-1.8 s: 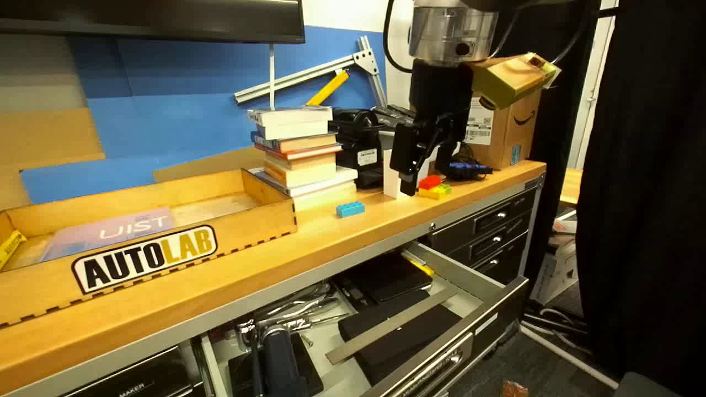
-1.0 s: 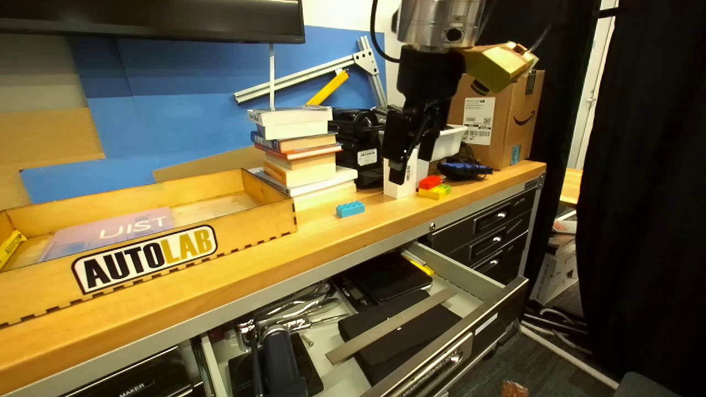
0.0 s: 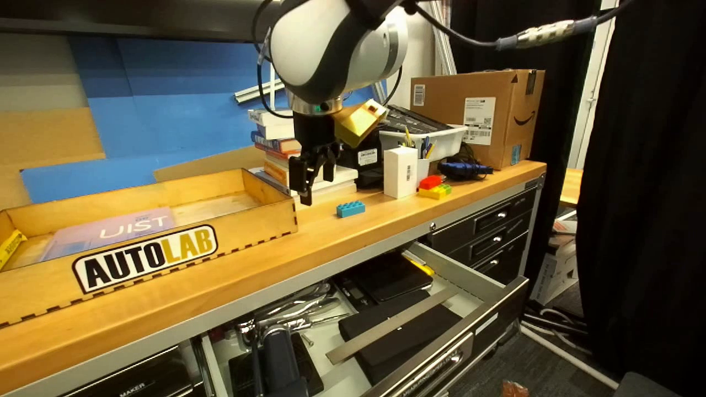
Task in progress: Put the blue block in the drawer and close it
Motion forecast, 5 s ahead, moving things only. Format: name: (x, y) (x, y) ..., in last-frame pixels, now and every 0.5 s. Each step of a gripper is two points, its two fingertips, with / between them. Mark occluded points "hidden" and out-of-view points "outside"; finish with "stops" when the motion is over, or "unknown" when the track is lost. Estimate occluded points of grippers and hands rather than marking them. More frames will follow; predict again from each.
gripper: (328, 181)/(308, 203) (341, 180)/(324, 200) (354, 176)/(337, 197) (356, 187)/(339, 209) (356, 192)/(340, 214) (353, 200)/(339, 222) (353, 202)/(342, 223) (363, 208)/(352, 228) (369, 215)/(357, 234) (359, 203)/(347, 222) (351, 204)/(347, 223)

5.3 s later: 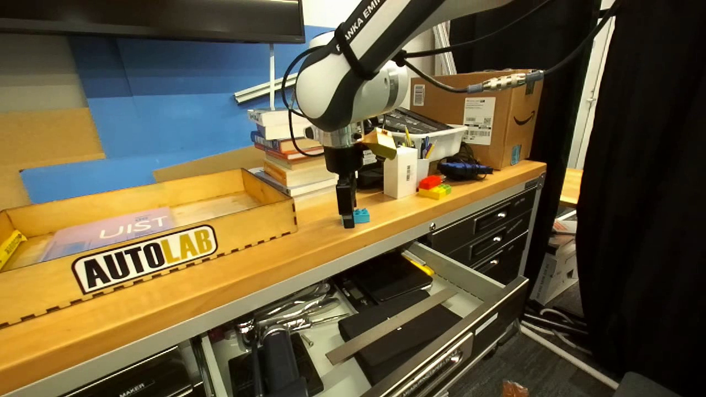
blue toy block: (356, 217) (356, 217) (363, 221) (379, 229) (395, 237) (410, 263) (408, 296) (411, 316) stops
gripper: (353, 208)/(351, 227) (349, 212)/(347, 232) (352, 218)/(350, 229) (356, 220)/(356, 227) (381, 231)/(383, 239) (402, 263)/(406, 272) (399, 295)/(404, 305) (399, 291)/(409, 315) (438, 267)/(440, 296) (504, 258)/(494, 288) (549, 307)/(541, 319)

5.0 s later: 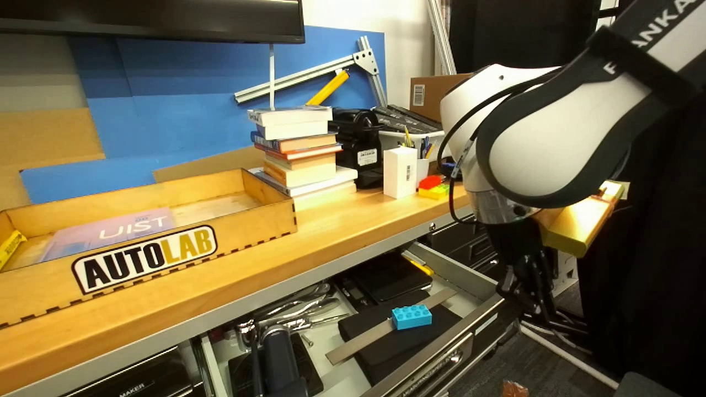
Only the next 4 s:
blue toy block: (411, 318) (411, 318) (408, 314) (391, 301) (366, 281) hidden hidden hidden hidden
black metal tool drawer: (360, 329) (360, 329) (356, 327) (343, 320) (324, 311) (308, 302) (301, 296) stops
gripper: (549, 307)/(541, 319) (522, 342)/(521, 343) (479, 348)/(479, 349) (440, 334)/(440, 334) (401, 311)/(400, 312) (364, 299)/(363, 300) (343, 298)/(343, 298) (349, 293)/(341, 301) (389, 251)/(366, 274)

